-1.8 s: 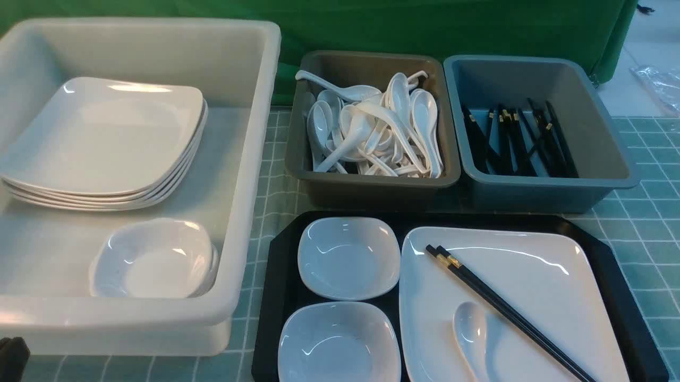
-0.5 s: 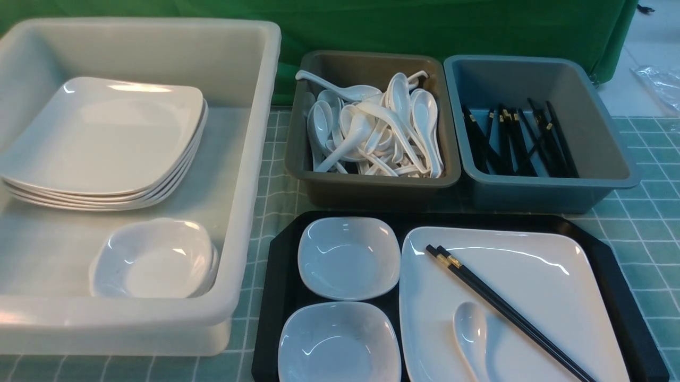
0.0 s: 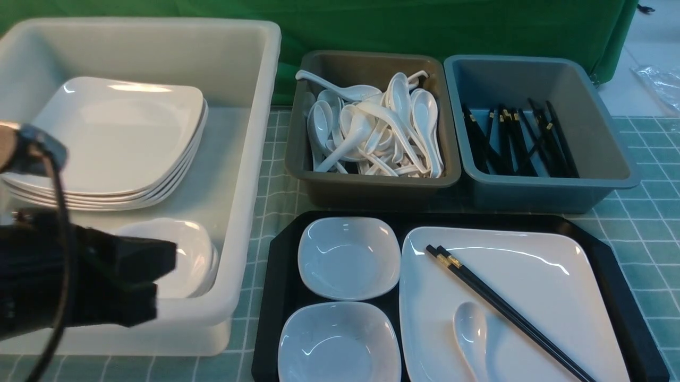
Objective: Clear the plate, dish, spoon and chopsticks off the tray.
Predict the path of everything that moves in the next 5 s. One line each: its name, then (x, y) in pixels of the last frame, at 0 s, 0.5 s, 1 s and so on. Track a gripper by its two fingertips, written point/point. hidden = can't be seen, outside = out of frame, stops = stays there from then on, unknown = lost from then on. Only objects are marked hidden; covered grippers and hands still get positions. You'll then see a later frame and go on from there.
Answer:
pair of black chopsticks: (512, 316) (512, 316) (512, 316) (512, 316) (519, 310) (541, 267) (556, 125) (524, 112) (515, 138) stops
robot's left gripper: (145, 255)/(146, 255) (248, 258)/(249, 259) (216, 252)/(218, 254) (168, 314)/(169, 316) (168, 316)/(170, 318) (169, 319)/(171, 321) (156, 244)/(158, 246) (159, 255)/(160, 257) (157, 259)/(159, 261) stops
robot's right gripper: outside outside (553, 284)/(568, 272) (502, 311)/(520, 290) (491, 302)/(504, 288) (505, 307)/(511, 299) (536, 86)/(547, 83) (526, 57)/(538, 59) (565, 60)/(580, 60) (520, 320)/(552, 311) (465, 373)/(503, 365)

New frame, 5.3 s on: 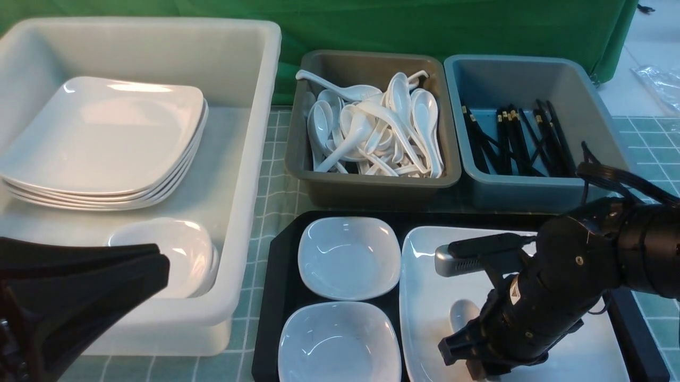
white soup spoon: (471, 343) (427, 95) (423, 123) stops
large white square plate: (509, 315) (509, 315) (509, 315) (509, 315) (509, 315) (511, 315) (515, 312) (543, 297) (335, 200) (90, 90) (78, 110)
robot's left gripper: (157, 264)/(159, 267) (157, 264)/(158, 266) (157, 264)/(158, 266) (210, 301)/(211, 303) (222, 299)/(224, 303) (229, 298)/(232, 301) (229, 297)/(232, 301) (205, 292)/(207, 297) (141, 266)/(144, 270) outside outside
robot's right gripper: (473, 368)/(490, 363) (413, 118)/(430, 116) (411, 99)/(437, 98) (483, 129)/(491, 125) outside/(493, 374) outside/(442, 367) outside/(434, 370) (469, 339)/(474, 331) (447, 190)/(451, 182) (125, 58)/(125, 48) (71, 161)/(69, 155)

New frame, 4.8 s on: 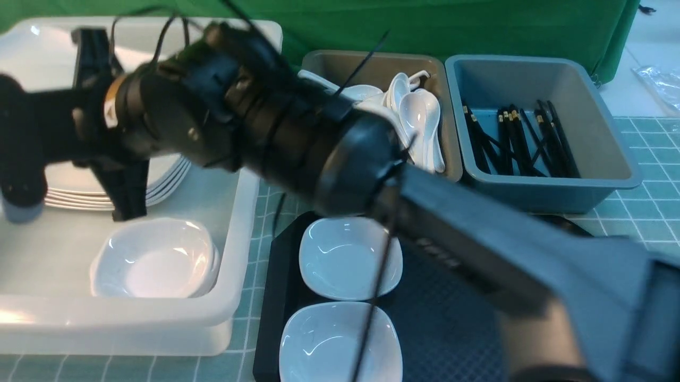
large white square plate: (80, 93) (74, 136) (90, 127) (99, 131) stops
small white dish: (340, 349) (340, 349) (340, 349) (340, 349) (340, 349) (340, 349) (340, 349) (340, 349) (340, 349) (373, 345) (374, 272)
robot's left gripper: outside outside outside outside outside outside (169, 325)/(171, 329) (326, 373)/(327, 376) (384, 365)/outside (383, 374)/outside (411, 324)/(413, 326)
robot's right gripper: (67, 134)/(65, 126) (95, 179)/(93, 173) (118, 175)/(117, 170) (124, 171)/(123, 158) (115, 168)/(121, 124) (202, 139)/(204, 137) (474, 214)/(476, 213) (678, 337)/(679, 335) outside outside outside

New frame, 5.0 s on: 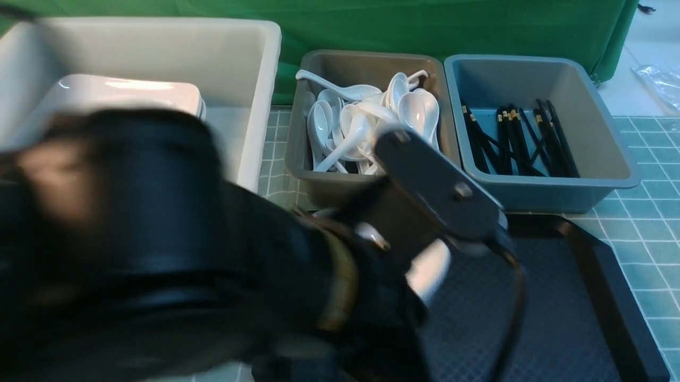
small white dish: (374, 272) (160, 229) (123, 241) (143, 252) stops
small white dish: (353, 246) (353, 246) (353, 246) (353, 246) (353, 246) (353, 246) (351, 246) (356, 257) (265, 167) (167, 224) (149, 251)
robot's left gripper: (411, 324)/(413, 326) (165, 214)/(166, 215) (152, 257)/(153, 259) (154, 248)/(179, 276) (196, 205)/(206, 216) (384, 256)/(392, 269) (378, 241)/(404, 275) (389, 264)/(395, 271) (317, 135)/(318, 137) (155, 240)/(156, 242) (146, 242)/(156, 262)

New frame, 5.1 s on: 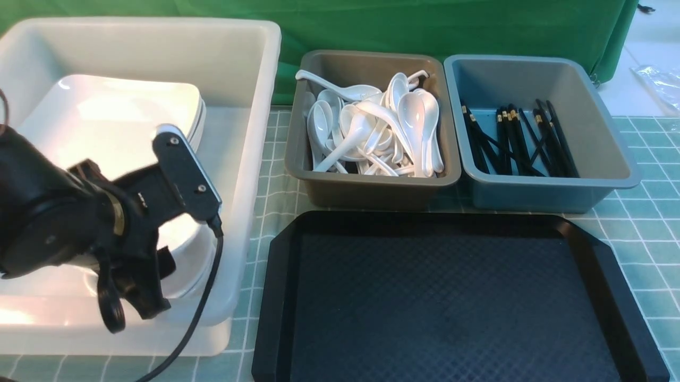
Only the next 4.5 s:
robot's left gripper: (144, 236)/(159, 266) (124, 185)/(177, 228) (86, 214)/(88, 214) (124, 307)/(125, 307) (136, 370)/(137, 370) (136, 372)/(138, 373) (136, 372)/(138, 373) (95, 324)/(96, 325) (24, 357)/(26, 357) (22, 355)/(23, 355)

